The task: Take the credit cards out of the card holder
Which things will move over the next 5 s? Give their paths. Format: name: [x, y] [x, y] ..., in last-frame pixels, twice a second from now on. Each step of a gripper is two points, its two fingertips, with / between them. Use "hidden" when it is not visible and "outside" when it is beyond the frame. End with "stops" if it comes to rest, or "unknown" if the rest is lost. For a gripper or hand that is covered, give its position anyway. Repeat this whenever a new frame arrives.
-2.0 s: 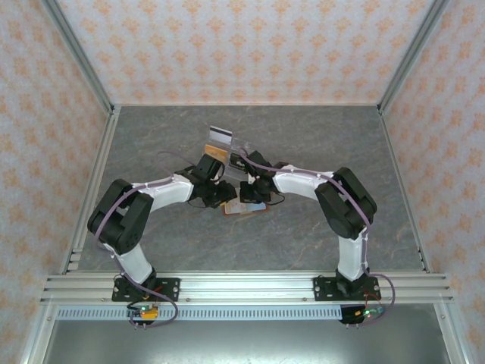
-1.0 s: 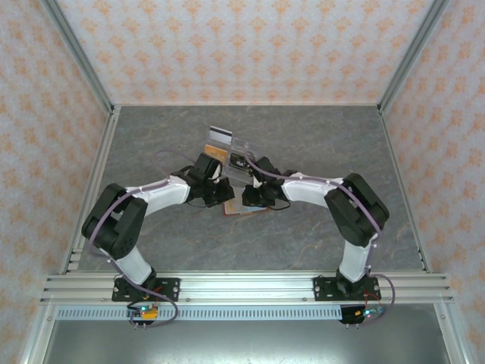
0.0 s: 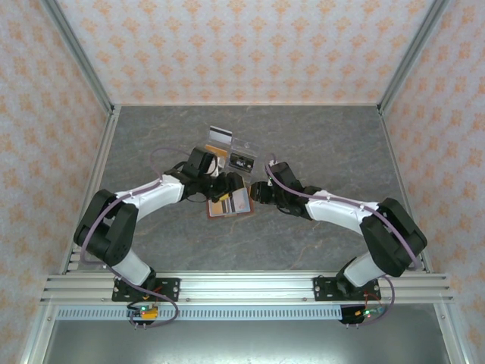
pale pink credit card: [239, 201] [239, 201] [239, 201] [238, 201] [237, 201] [236, 201] [231, 199] [224, 196] [219, 186] [216, 165] [214, 154]
robot's left gripper: [231, 194]/[244, 187] [222, 195]/[230, 190] [224, 197]/[228, 194] [226, 201]/[230, 199] [227, 202]/[231, 200] [229, 202]/[233, 200] [231, 198]/[233, 196] [230, 195]/[230, 195] [207, 186]/[207, 186] [207, 163]/[207, 163] [210, 154]/[210, 154]
robot's right gripper: [253, 190]/[261, 191] [251, 193]/[255, 193] [240, 198]/[243, 198] [241, 201]/[246, 201] [240, 201]/[245, 201] [240, 201]/[244, 201] [240, 201]/[244, 201] [240, 201]/[244, 201] [241, 201]/[246, 201] [224, 169]/[237, 173] [221, 151]/[226, 159]

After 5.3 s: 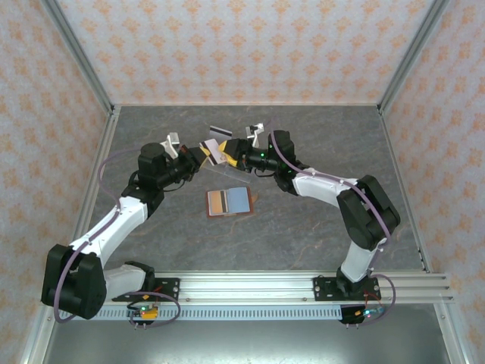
pale pink credit card: [213, 152] [211, 150] [216, 144] [216, 136] [216, 132] [218, 133] stops
robot's left gripper: [208, 153]/[208, 153] [208, 152]/[208, 152] [185, 176]/[197, 162] [167, 191]/[186, 175] [170, 196]/[189, 179] [171, 197]/[191, 181] [171, 199]/[191, 183] [173, 199]/[193, 184] [188, 203]/[204, 194] [201, 204]/[209, 200] [208, 202]/[211, 200]
robot's right gripper: [219, 149]/[222, 154] [221, 151]/[221, 151] [224, 144]/[224, 144] [221, 135]/[221, 135] [220, 127]/[220, 127] [222, 133]/[223, 133] [221, 135]/[226, 128] [232, 152]/[244, 149] [225, 190]/[234, 192] [226, 197]/[231, 199] [226, 197]/[229, 197]

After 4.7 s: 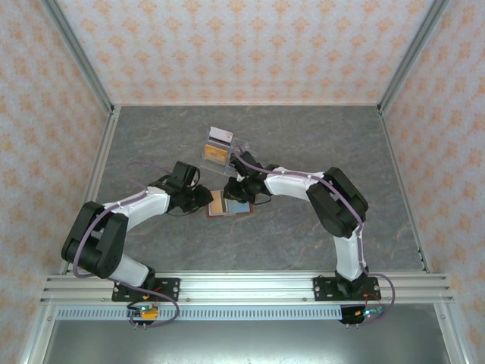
orange credit card: [218, 202] [218, 202] [219, 202] [220, 200] [220, 201] [224, 202] [224, 202] [224, 201] [224, 201] [227, 201] [232, 192]
robot's left gripper: [205, 203]/[210, 200] [209, 203]/[211, 202] [210, 203]/[211, 202] [211, 202]/[211, 201] [211, 201]/[211, 201] [209, 203]/[212, 202] [211, 198]/[214, 196] [214, 201]/[216, 201] [215, 200]/[215, 200] [215, 200]/[215, 200] [210, 200]/[220, 195]
robot's right gripper: [226, 197]/[230, 198] [225, 196]/[227, 196] [226, 197]/[229, 198] [226, 196]/[228, 197] [228, 197]/[228, 197] [233, 198]/[233, 198] [231, 197]/[235, 199] [230, 197]/[234, 199] [230, 198]/[233, 200] [231, 198]/[231, 198] [244, 190]/[244, 190]

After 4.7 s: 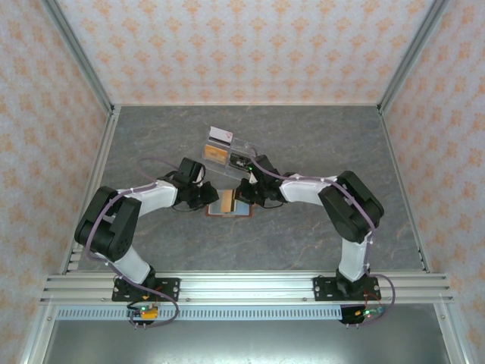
orange credit card: [228, 201] [235, 187] [243, 172] [246, 162] [244, 158] [239, 155] [230, 152] [220, 149] [214, 148] [215, 151] [215, 153]
robot's left gripper: [214, 200]/[216, 199] [213, 190]/[226, 182] [234, 163]/[243, 154] [250, 150]/[251, 149] [246, 146]/[246, 146] [236, 141]/[236, 141] [211, 154]/[220, 141] [174, 181]/[195, 165] [160, 189]/[184, 176] [161, 190]/[185, 177] [164, 191]/[188, 178]
robot's right gripper: [236, 198]/[236, 198] [247, 181]/[247, 181] [250, 167]/[250, 167] [255, 157]/[255, 157] [252, 160]/[256, 164] [244, 155]/[245, 156] [248, 153]/[248, 153] [235, 145]/[235, 145] [216, 144]/[216, 144] [219, 147]/[219, 147] [220, 151]/[220, 151]

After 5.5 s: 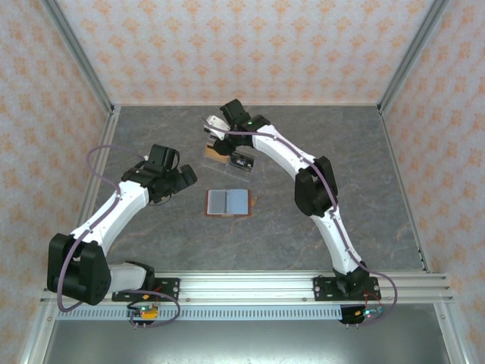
brown leather card holder: [228, 202] [228, 202] [228, 202] [228, 202] [228, 202] [228, 202] [228, 202] [228, 202] [228, 202] [236, 202] [241, 202]
robot's left gripper: [165, 191]/[189, 178] [166, 191]/[190, 178] [167, 192]/[190, 180] [169, 195]/[193, 183] [183, 199]/[200, 191] [200, 203]/[208, 200] [208, 205]/[215, 202] [212, 205]/[218, 202] [213, 205]/[219, 203] [221, 204]/[226, 201] [241, 198]/[248, 194]
robot's right gripper: [217, 149]/[220, 144] [228, 154]/[240, 148] [221, 187]/[234, 187] [224, 196]/[234, 196] [226, 199]/[236, 197] [228, 199]/[237, 198] [229, 199]/[237, 198] [229, 199]/[237, 198] [229, 198]/[237, 198] [232, 191]/[240, 192] [253, 178]/[263, 180]

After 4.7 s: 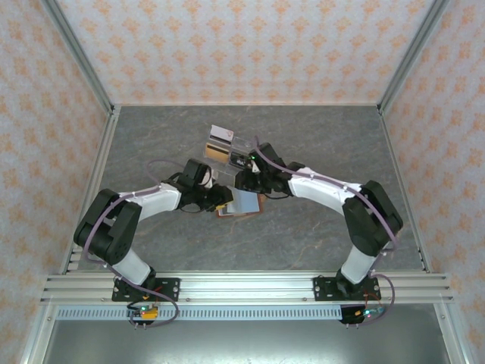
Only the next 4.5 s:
robot's left gripper: [227, 204]/[233, 200] [244, 197]/[252, 193] [239, 194]/[252, 186] [213, 196]/[223, 188] [213, 200]/[220, 194] [219, 202]/[225, 197] stops
robot's right gripper: [237, 184]/[246, 185] [257, 175]/[267, 177] [256, 176]/[267, 178] [233, 188]/[243, 187] [237, 201]/[246, 200] stops

